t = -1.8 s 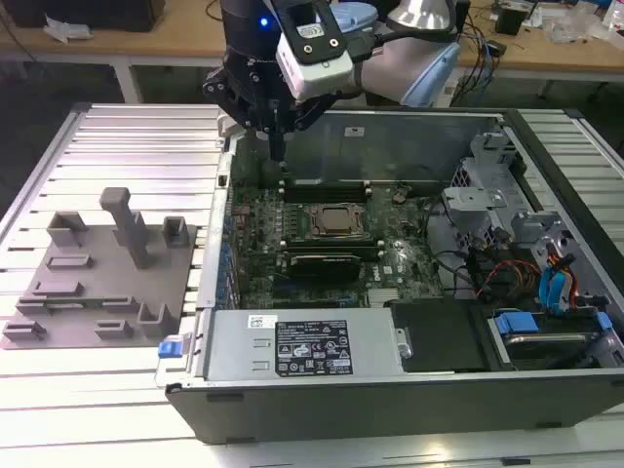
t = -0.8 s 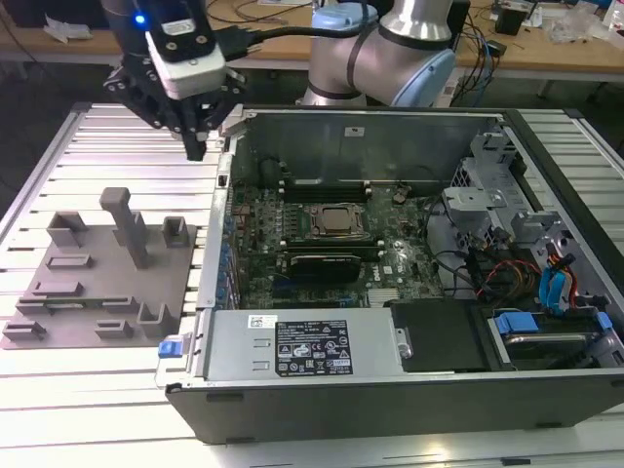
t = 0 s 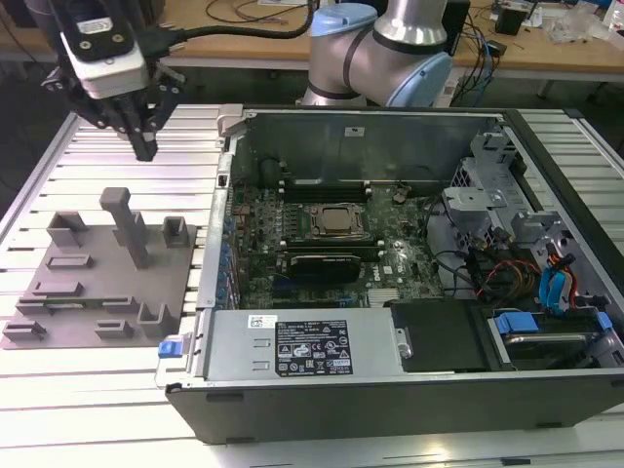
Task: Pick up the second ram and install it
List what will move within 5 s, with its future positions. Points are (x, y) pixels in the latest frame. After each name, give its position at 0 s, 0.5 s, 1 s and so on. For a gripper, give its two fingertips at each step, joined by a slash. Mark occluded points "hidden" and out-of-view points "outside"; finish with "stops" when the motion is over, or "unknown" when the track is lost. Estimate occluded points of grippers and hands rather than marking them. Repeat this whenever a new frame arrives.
gripper: (139, 163)/(139, 163) (111, 163)/(111, 163) (72, 163)/(72, 163) (43, 169)/(43, 169) (29, 193)/(29, 193) stops

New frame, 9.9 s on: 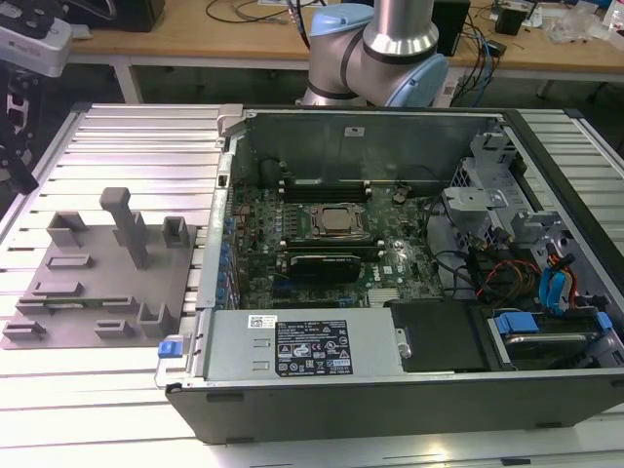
gripper: (20, 194)/(20, 194) (19, 194)/(19, 194) (19, 194)/(19, 194) (18, 194)/(18, 194) (18, 194)/(18, 194) (16, 197)/(16, 197) (16, 198)/(16, 198) (20, 192)/(10, 205) (22, 201)/(12, 213) (27, 210)/(18, 223) (31, 217)/(22, 230)

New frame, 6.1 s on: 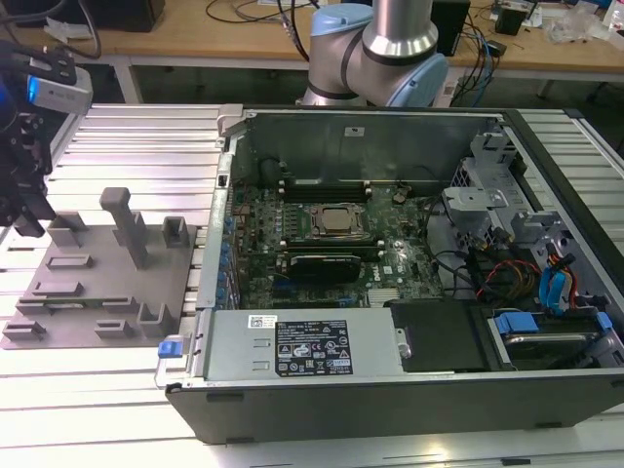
gripper: (37, 228)/(28, 241) (39, 231)/(30, 244) (41, 235)/(32, 247) (43, 237)/(34, 250) (45, 241)/(36, 254) (46, 244)/(38, 257) (48, 247)/(40, 260) (50, 251)/(42, 264) (52, 255)/(45, 267) (55, 259)/(47, 271) (57, 262)/(49, 275)

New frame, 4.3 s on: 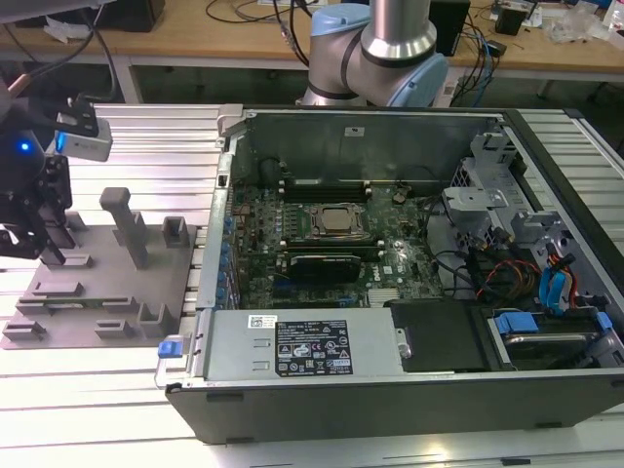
gripper: (54, 257)/(46, 270) (56, 261)/(48, 273) (58, 264)/(50, 276) (59, 266)/(52, 279) (61, 269)/(54, 282) (63, 273)/(56, 285) (64, 275)/(57, 288) (67, 279)/(60, 291) (69, 284)/(63, 296) (71, 297)/(64, 310) (68, 303)/(62, 315)

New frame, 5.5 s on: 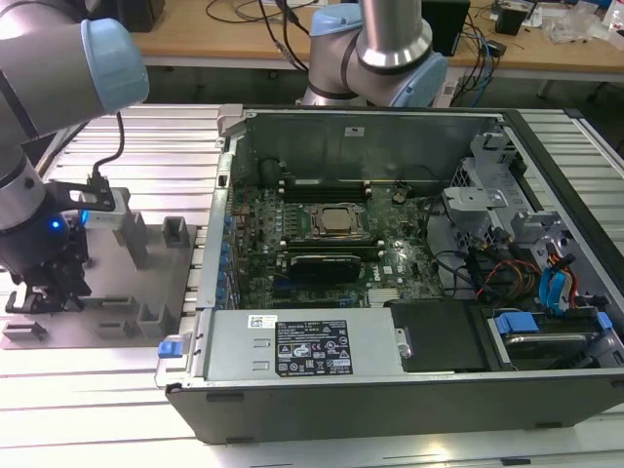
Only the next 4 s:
green RAM stick: (75, 304) (75, 304) (75, 304) (76, 303) (76, 303) (76, 303) (74, 300) (68, 294) (61, 286)
gripper: (68, 309)/(63, 321) (70, 312)/(64, 325) (69, 313)/(65, 323) (67, 318)/(67, 318) (68, 317)/(67, 318) (68, 317)/(67, 318) (67, 316)/(67, 317) (60, 305)/(60, 306) (56, 298)/(55, 299)

